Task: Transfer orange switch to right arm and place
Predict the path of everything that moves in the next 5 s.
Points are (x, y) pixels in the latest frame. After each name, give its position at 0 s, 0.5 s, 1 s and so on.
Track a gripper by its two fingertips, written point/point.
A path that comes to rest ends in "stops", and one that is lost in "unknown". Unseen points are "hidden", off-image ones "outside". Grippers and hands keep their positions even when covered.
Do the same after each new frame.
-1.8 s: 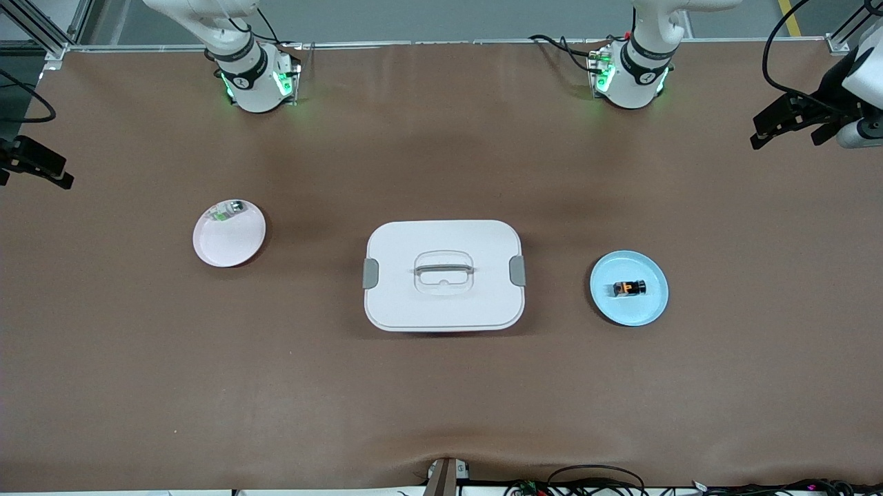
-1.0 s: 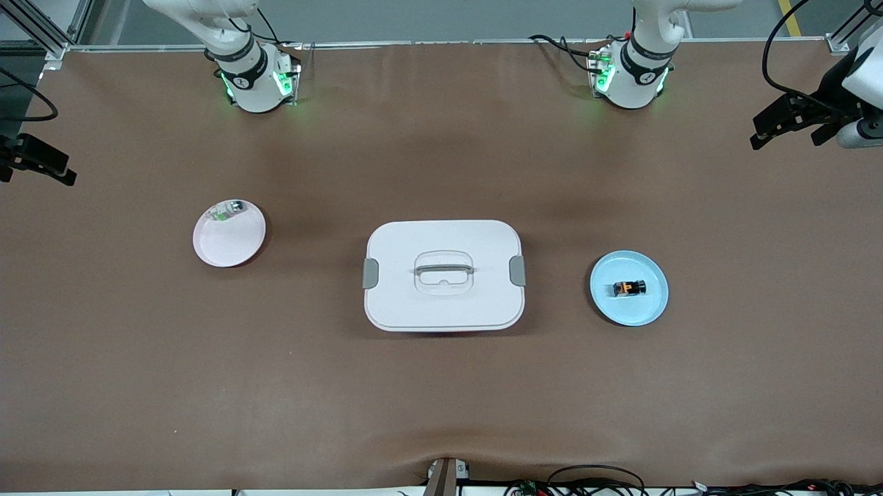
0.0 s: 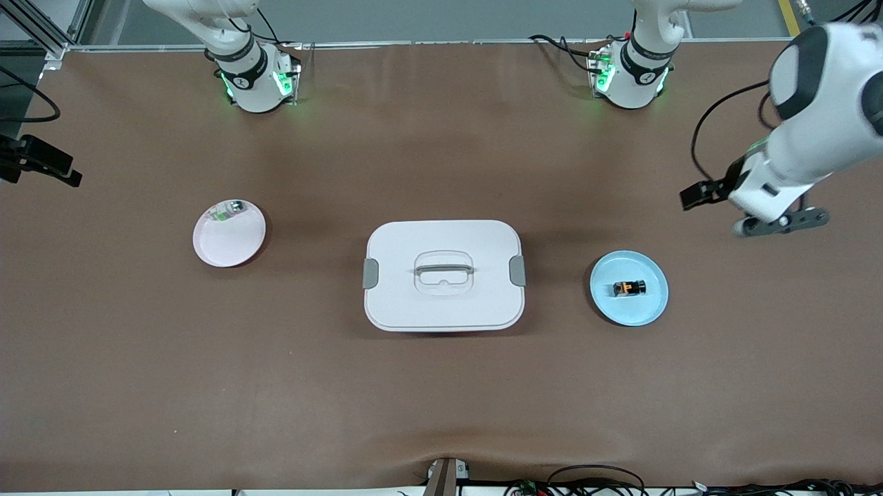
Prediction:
robot's left gripper: (687, 206)/(734, 199) (648, 245)/(691, 238) (634, 271)/(674, 267) (625, 283)/(664, 279) (618, 292)/(656, 288) (610, 295)/(647, 291) (609, 294)/(645, 289) stops

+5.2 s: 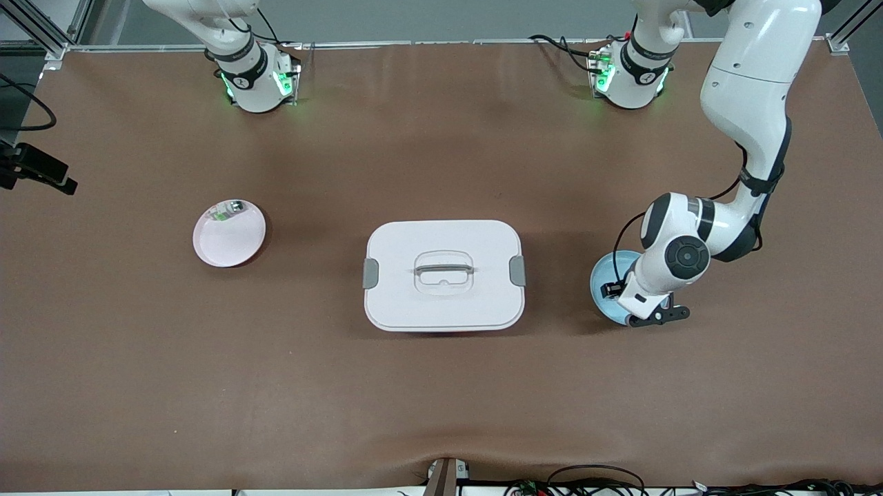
orange and black switch: hidden (622, 289) (629, 288) (627, 272) (624, 255) (599, 236) (532, 212) (447, 191) (392, 190) (374, 202) (373, 204)
robot's left gripper: (613, 294)/(639, 289) (617, 295)/(644, 289) (625, 292)/(652, 284) (632, 278)/(656, 264) (637, 254)/(656, 232) (596, 242)/(605, 211) (530, 219)/(535, 183) (435, 206)/(438, 170) (377, 197)/(382, 164) (373, 218)/(371, 184) (371, 217)/(370, 183)
robot's right gripper: (16, 184)/(73, 189) (16, 184)/(73, 189) (17, 185)/(73, 190) (17, 185)/(73, 190) (17, 186)/(73, 191) (16, 186)/(72, 191) (15, 187)/(72, 192) (13, 187)/(71, 193) (36, 199)/(93, 203) (56, 203)/(111, 201) (132, 187)/(177, 174)

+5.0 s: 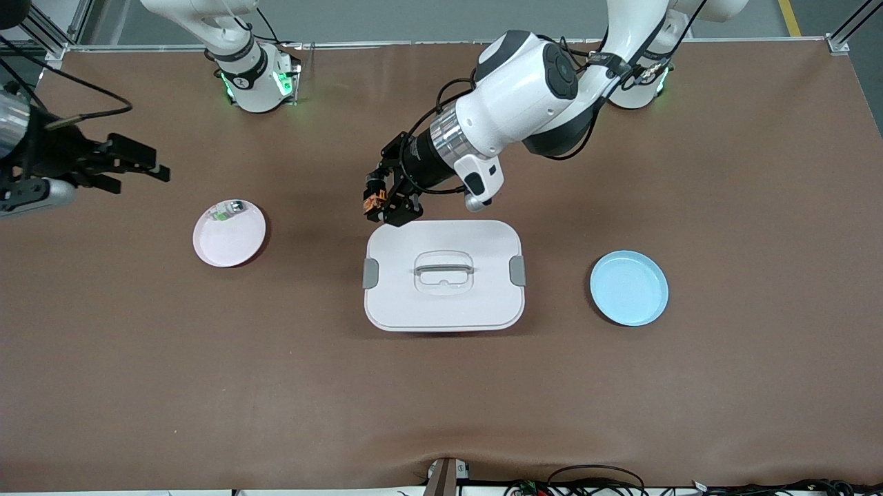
orange and black switch: (373, 204) (373, 204) (373, 204) (373, 204) (374, 205) (374, 205) (374, 205) (375, 206) (370, 210) (340, 219) (279, 232)
robot's left gripper: (371, 218)/(370, 183) (370, 217)/(369, 183) (370, 218)/(369, 183) (371, 218)/(370, 184) (372, 219)/(370, 185) (372, 219)/(371, 185) (372, 219)/(371, 185) (373, 219)/(372, 185) (373, 219)/(372, 185) (377, 226)/(375, 181) (392, 232)/(388, 185)
robot's right gripper: (124, 187)/(170, 176) (205, 192)/(240, 172) (282, 202)/(319, 181) (323, 216)/(360, 199) (348, 216)/(384, 200) (352, 214)/(387, 199) (363, 212)/(394, 199) (380, 208)/(397, 202) (380, 209)/(396, 202) (351, 224)/(367, 218) (286, 237)/(302, 228)

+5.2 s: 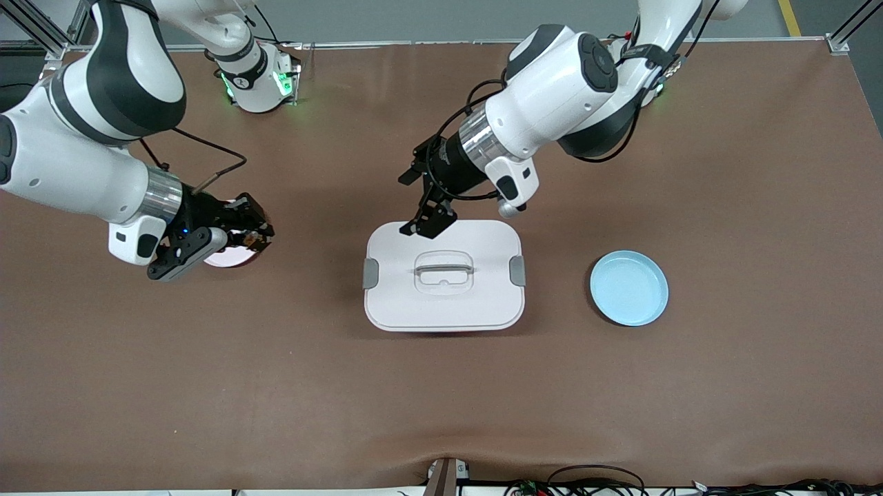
orange and black switch: (258, 237) (222, 235) (210, 234) (221, 231) (222, 231) (221, 232) (227, 234) stops
robot's left gripper: (403, 230)/(401, 184) (440, 226)/(453, 184) (517, 233)/(544, 202) (641, 257)/(683, 243) (772, 257)/(818, 250) (838, 229)/outside (806, 197)/(861, 193) (793, 191)/(850, 190) (776, 188)/(834, 189) stops
robot's right gripper: (257, 243)/(274, 232) (218, 244)/(231, 227) (203, 249)/(211, 229) (229, 240)/(235, 223) (224, 242)/(228, 226) (221, 240)/(226, 226) (224, 244)/(230, 231) (232, 245)/(237, 231) (233, 249)/(238, 234) (233, 256)/(242, 225) (222, 263)/(231, 229)

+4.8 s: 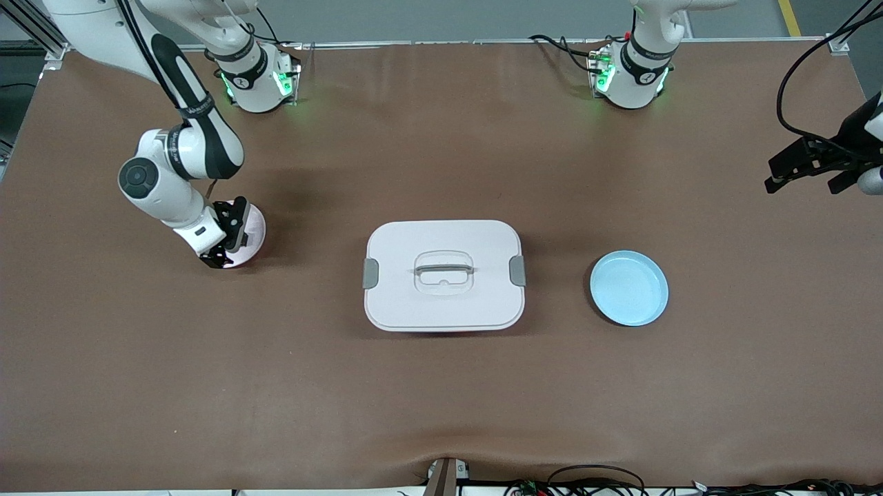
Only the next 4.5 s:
robot's right gripper: (228, 261)/(236, 229) (194, 265)/(207, 227) (148, 268)/(177, 232) (80, 257)/(129, 231) (16, 253)/(76, 239) (35, 238)/(90, 239) (6, 232)/(64, 224) (6, 204)/(65, 202) (3, 197)/(62, 196) (12, 192)/(69, 192)

